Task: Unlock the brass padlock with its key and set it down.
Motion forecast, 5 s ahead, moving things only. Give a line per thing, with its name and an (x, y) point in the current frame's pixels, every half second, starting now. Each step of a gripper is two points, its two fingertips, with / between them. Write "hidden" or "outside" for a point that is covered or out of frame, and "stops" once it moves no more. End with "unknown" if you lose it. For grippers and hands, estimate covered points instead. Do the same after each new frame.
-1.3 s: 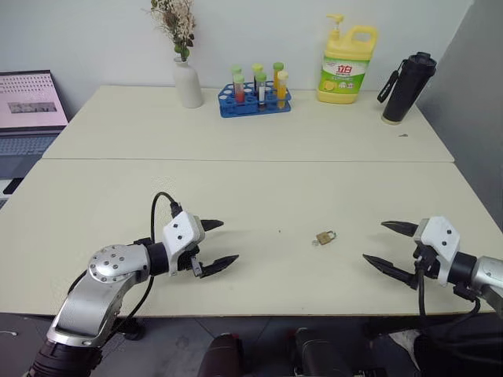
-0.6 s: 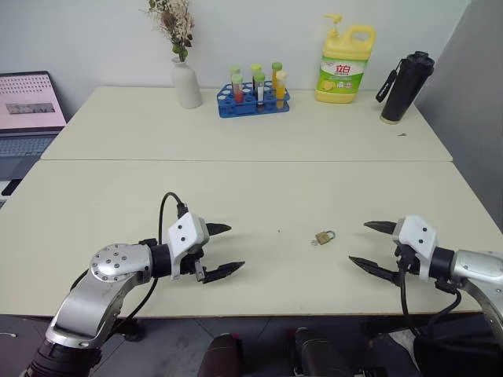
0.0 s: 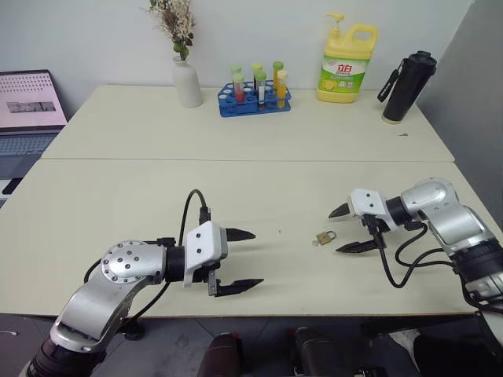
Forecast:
brass padlock: (325, 237) (323, 233) (320, 229) (317, 220) (311, 198) (304, 190) (300, 192) stops
small silver key: (315, 243) (312, 237) (308, 231) (304, 221) (297, 197) (290, 191) (285, 192) (284, 192) stops
left gripper: (256, 236)/(264, 279) (255, 229)/(265, 269) (253, 222)/(266, 259) (255, 213)/(270, 248) (269, 194)/(284, 226) (279, 178)/(294, 207) (281, 179)/(294, 206) (278, 183)/(288, 205) (275, 187)/(282, 205) (275, 186)/(281, 202) (279, 187)/(285, 203)
right gripper: (328, 218)/(335, 251) (322, 218)/(328, 244) (317, 219)/(320, 237) (312, 214)/(313, 226) (308, 191)/(306, 204) (302, 183)/(301, 196) (297, 184)/(295, 197) (296, 183)/(295, 197) stops

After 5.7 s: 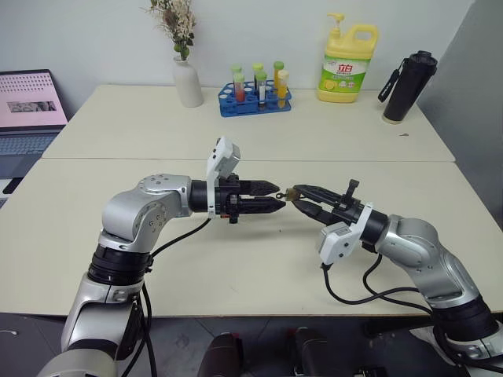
brass padlock: (296, 194) (296, 194) (297, 193) (298, 192) (298, 192) (298, 192) (299, 191) (299, 190) (297, 188) (304, 198) (303, 204)
left gripper: (281, 189)/(286, 203) (285, 194)/(286, 196) (286, 192)/(287, 195) (287, 185)/(289, 195) (286, 177)/(292, 198) (286, 175)/(297, 200) (293, 181)/(301, 194) (299, 186)/(302, 191) (296, 185)/(299, 190) (303, 193)/(303, 202) (301, 199)/(302, 208)
right gripper: (293, 186)/(292, 200) (293, 186)/(292, 200) (294, 186)/(292, 200) (296, 184)/(293, 199) (296, 184)/(293, 199) (295, 184)/(292, 199) (295, 183)/(293, 199) (304, 190)/(301, 208) (324, 207)/(317, 232) (307, 196)/(307, 201) (311, 202)/(310, 206)

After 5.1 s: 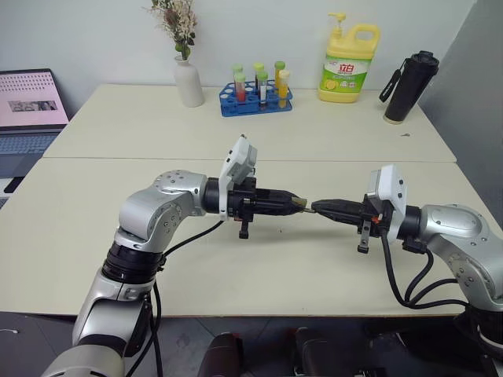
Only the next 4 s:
brass padlock: (303, 205) (302, 210) (301, 210) (299, 210) (297, 213) (286, 231) (280, 240) (276, 241) (273, 240)
left gripper: (301, 200)/(302, 209) (301, 203)/(303, 212) (300, 201)/(301, 210) (298, 200)/(299, 210) (295, 205)/(296, 214) (285, 225)/(287, 230) (282, 233)/(282, 238) (272, 214)/(272, 224) (252, 187)/(263, 201)
right gripper: (312, 203)/(311, 207) (309, 212)/(309, 218) (309, 214)/(309, 219) (308, 218)/(308, 222) (313, 223)/(311, 234) (314, 224)/(308, 265) (309, 226)/(302, 264) (310, 225)/(302, 263) (313, 222)/(303, 260)

